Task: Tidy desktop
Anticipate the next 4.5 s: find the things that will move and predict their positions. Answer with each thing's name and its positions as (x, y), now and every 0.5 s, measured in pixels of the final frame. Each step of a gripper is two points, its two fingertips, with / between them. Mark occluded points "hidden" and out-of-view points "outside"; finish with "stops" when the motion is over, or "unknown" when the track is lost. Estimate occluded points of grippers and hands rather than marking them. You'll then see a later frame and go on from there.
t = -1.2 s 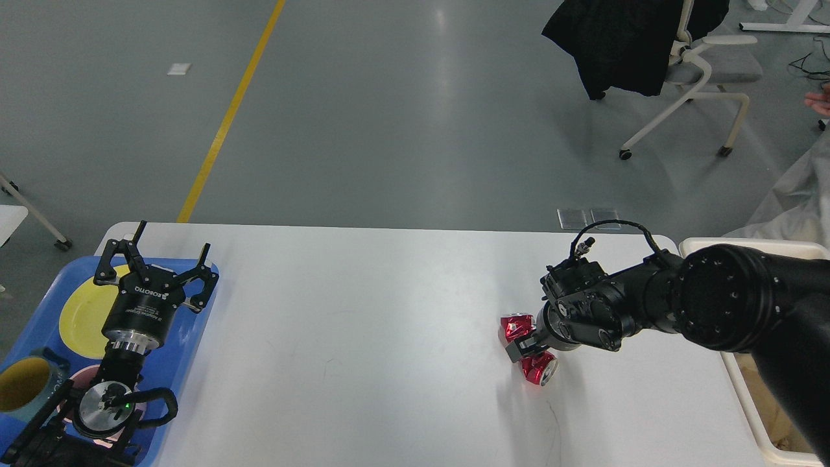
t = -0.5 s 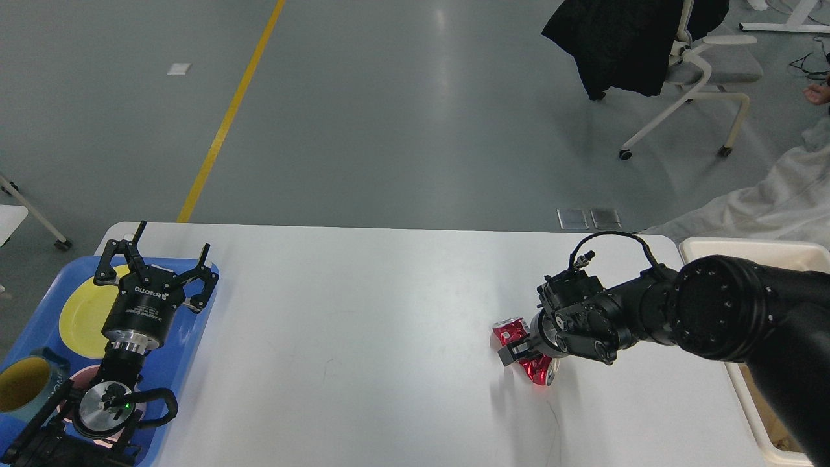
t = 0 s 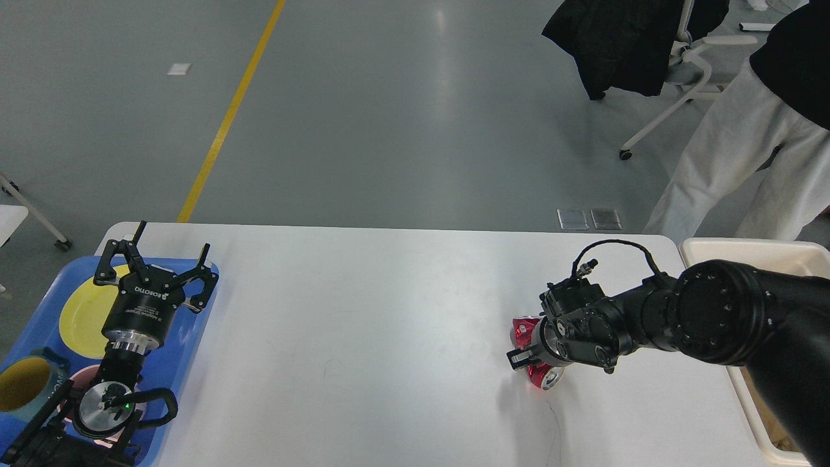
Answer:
crushed red can: (536, 353) (548, 348) (605, 317) (709, 293) hidden (814, 393) (811, 396) (777, 420) (781, 432) (781, 435)
robot's right gripper: (534, 358)/(534, 358) (547, 353)/(547, 353) (594, 327)/(594, 327) (705, 302)/(705, 302) outside outside (808, 410)/(808, 410) (779, 383)/outside (797, 305)/(813, 355) (766, 187)/(709, 218)

